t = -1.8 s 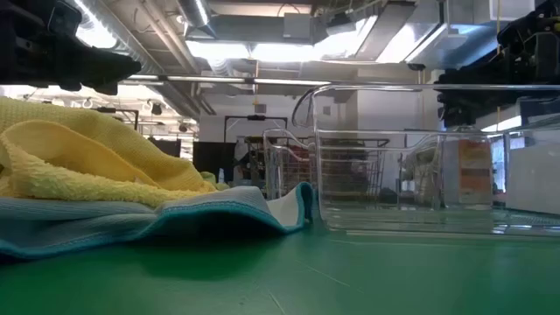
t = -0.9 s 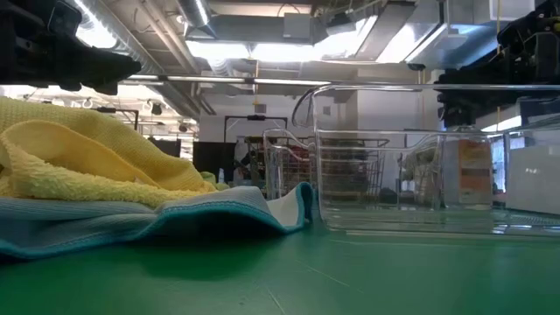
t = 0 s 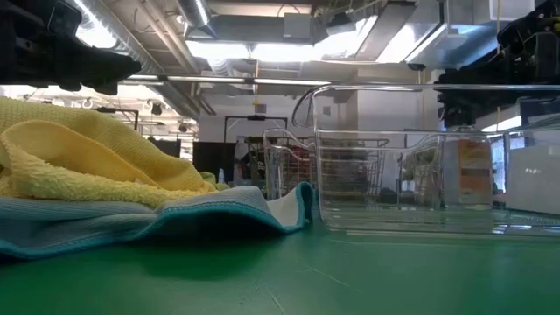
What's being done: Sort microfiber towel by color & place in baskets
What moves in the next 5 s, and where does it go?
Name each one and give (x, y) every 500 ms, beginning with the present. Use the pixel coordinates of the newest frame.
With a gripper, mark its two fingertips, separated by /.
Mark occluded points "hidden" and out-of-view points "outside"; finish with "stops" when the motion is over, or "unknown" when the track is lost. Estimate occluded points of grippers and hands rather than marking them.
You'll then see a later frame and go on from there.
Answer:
robot's left gripper: (139, 66)/(131, 61) (139, 66)/(131, 61) (144, 67)/(138, 60) (149, 73)/(145, 66) (150, 77)/(148, 70) (151, 80)/(150, 73) (151, 84)/(151, 77) (148, 92)/(152, 78) (149, 62)/(151, 45) (158, 84)/(163, 69) (155, 133)/(156, 126)

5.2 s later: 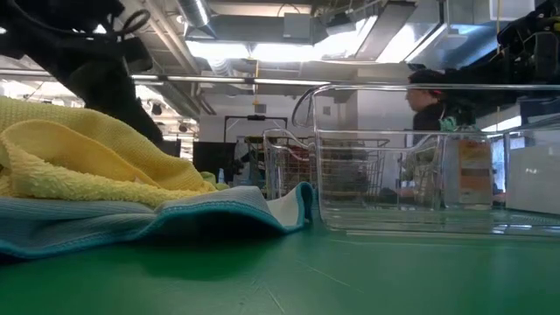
light blue towel: hidden hidden hidden (200, 121) (237, 65) (264, 95) (286, 151) (312, 160) (317, 179) stops
robot's left gripper: (163, 143)/(161, 138) (149, 183)/(142, 183) (146, 188)/(145, 188) (205, 92)/(205, 92) (242, 16)/(242, 16) (271, 34)/(271, 34) (298, 107)/(299, 107) (309, 111)/(315, 108) (300, 102)/(307, 97) (245, 92)/(253, 87) (184, 135)/(193, 134)

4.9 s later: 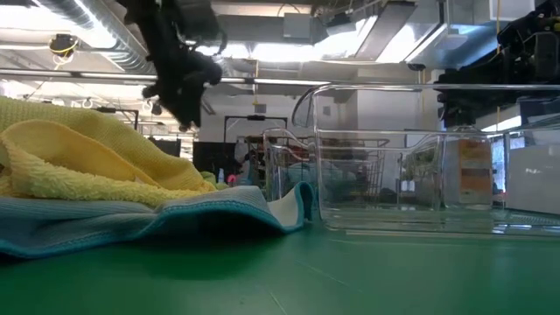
green towel: hidden hidden hidden hidden hidden (216, 89) (244, 77) (280, 62) (303, 98) (317, 157) (323, 174)
robot's left gripper: (189, 129)/(198, 128) (158, 160)/(167, 162) (164, 170)/(172, 170) (168, 170)/(168, 170) (199, 115)/(199, 115) (225, 28)/(225, 28) outside outside (312, 5)/(312, 5) (335, 106)/(335, 106) (337, 130)/(337, 129)

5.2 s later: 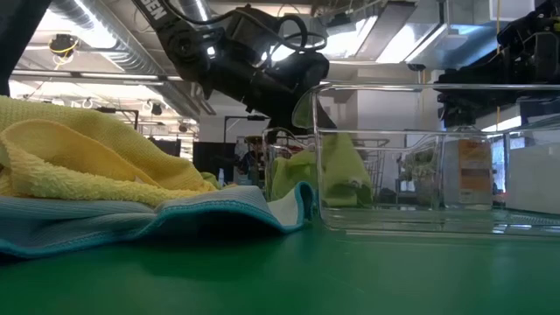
green towel: (207, 186) (207, 186) (207, 186) (207, 186) (207, 186) (207, 186) (208, 186) (221, 173) (250, 131) (287, 84) (292, 76)
robot's left gripper: (336, 130)/(339, 127) (336, 109)/(343, 102) (316, 69)/(322, 60) (244, 86)/(249, 82) (211, 140)/(215, 139) (203, 176)/(207, 178) (196, 206)/(198, 209) (226, 166)/(226, 166) (272, 71)/(272, 71) (301, 1)/(301, 1) outside
robot's right gripper: (441, 78)/(437, 83) (441, 78)/(437, 83) (441, 78)/(437, 83) (441, 78)/(437, 83) (441, 78)/(437, 83) (441, 78)/(437, 83) (441, 78)/(437, 82) (446, 41)/(440, 50) (432, 33)/(427, 41) (394, 12)/(391, 19) (338, 14)/(340, 18)

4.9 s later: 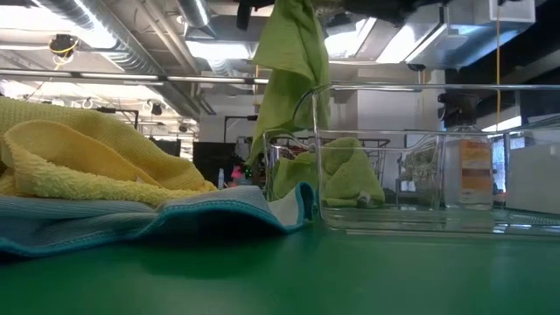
green towel: (292, 77) (291, 72) (291, 68) (300, 61) (328, 92) (356, 124) (380, 151) (379, 160) (376, 178) stops
robot's left gripper: outside outside outside outside outside outside (278, 15)/(280, 2) (203, 26)/(198, 2) (161, 12)/outside (138, 84)/(133, 48) (132, 156)/(131, 140)
robot's right gripper: (348, 10)/(349, 16) (314, 6)/(315, 11) (313, 7)/(313, 9) (322, 1)/(322, 1) outside (368, 50)/(368, 50) (368, 115)/(368, 115) (368, 129)/(367, 128) stops

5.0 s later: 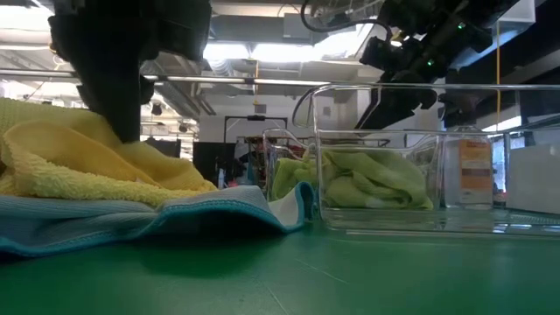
yellow waffle-weave towel: (92, 150) (92, 151) (109, 131) (190, 88) (271, 45) (333, 29) (369, 73) (399, 131) (417, 167) stops
yellow fluffy towel: (80, 171) (80, 171) (80, 171) (142, 161) (203, 152) (196, 165) stops
robot's left gripper: (132, 156)/(131, 140) (121, 157)/(121, 156) (158, 112)/(158, 112) (251, 10)/(251, 10) outside outside outside (453, 13)/(453, 13) (412, 122)/(413, 121) (419, 94)/(430, 87) (383, 34)/(391, 18)
robot's right gripper: (369, 129)/(366, 127) (369, 129)/(366, 127) (369, 129)/(365, 127) (354, 105)/(352, 104) (364, 94)/(361, 93) (371, 96)/(367, 94) (383, 83)/(379, 79) (401, 59)/(396, 60) (407, 46)/(398, 51) stops

